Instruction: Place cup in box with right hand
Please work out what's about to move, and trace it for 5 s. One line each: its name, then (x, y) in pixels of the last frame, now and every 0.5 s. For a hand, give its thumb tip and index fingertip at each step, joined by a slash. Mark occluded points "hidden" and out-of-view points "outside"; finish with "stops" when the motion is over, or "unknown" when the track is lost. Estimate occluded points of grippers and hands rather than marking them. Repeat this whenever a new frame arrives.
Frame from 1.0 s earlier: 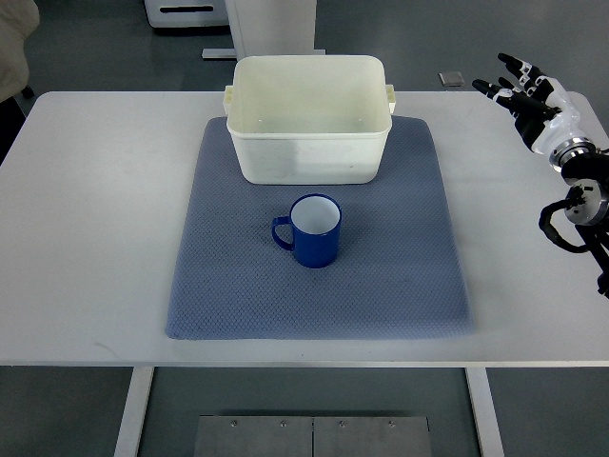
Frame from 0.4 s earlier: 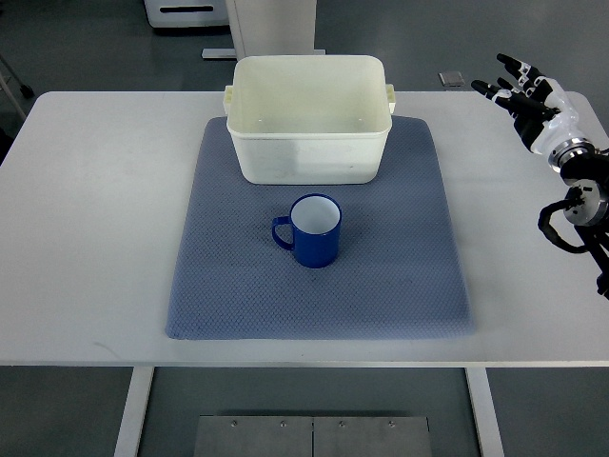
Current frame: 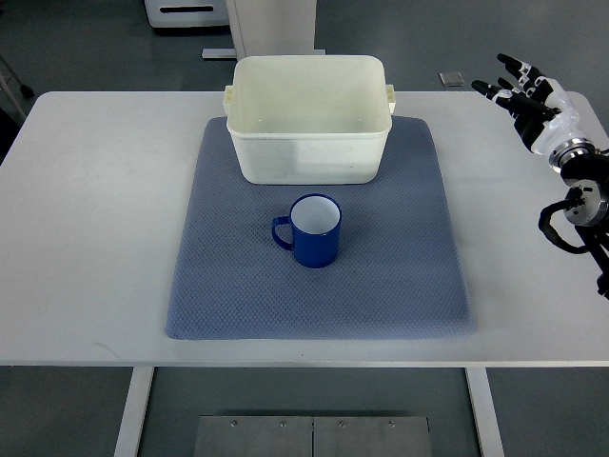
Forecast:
right robot hand: (472, 84)/(498, 56) (473, 84)/(499, 56) (473, 83)/(499, 55) (459, 67)/(482, 36) (404, 65)/(417, 18) (340, 112)/(339, 48) (304, 180)/(294, 108) (297, 214)/(287, 144) (304, 232)/(296, 166) (307, 245)/(300, 181) (309, 251)/(305, 190)

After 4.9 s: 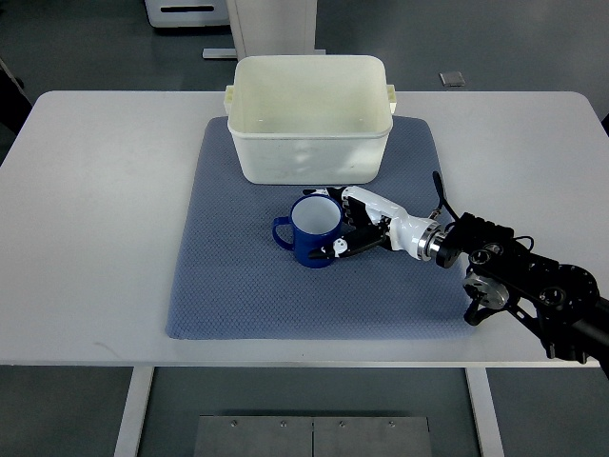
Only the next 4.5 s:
blue mug: (313, 230) (314, 218) (327, 165) (346, 106) (357, 79) (353, 100) (333, 116) (296, 122) (276, 132) (279, 130)
right robot hand: (309, 254)/(304, 191) (308, 236)/(313, 181) (320, 181)/(334, 126) (333, 114)/(357, 68) (339, 83)/(369, 43) (336, 97)/(359, 54) (333, 100)/(346, 50) (351, 97)/(363, 45) (393, 111)/(406, 62) (414, 129)/(429, 84)

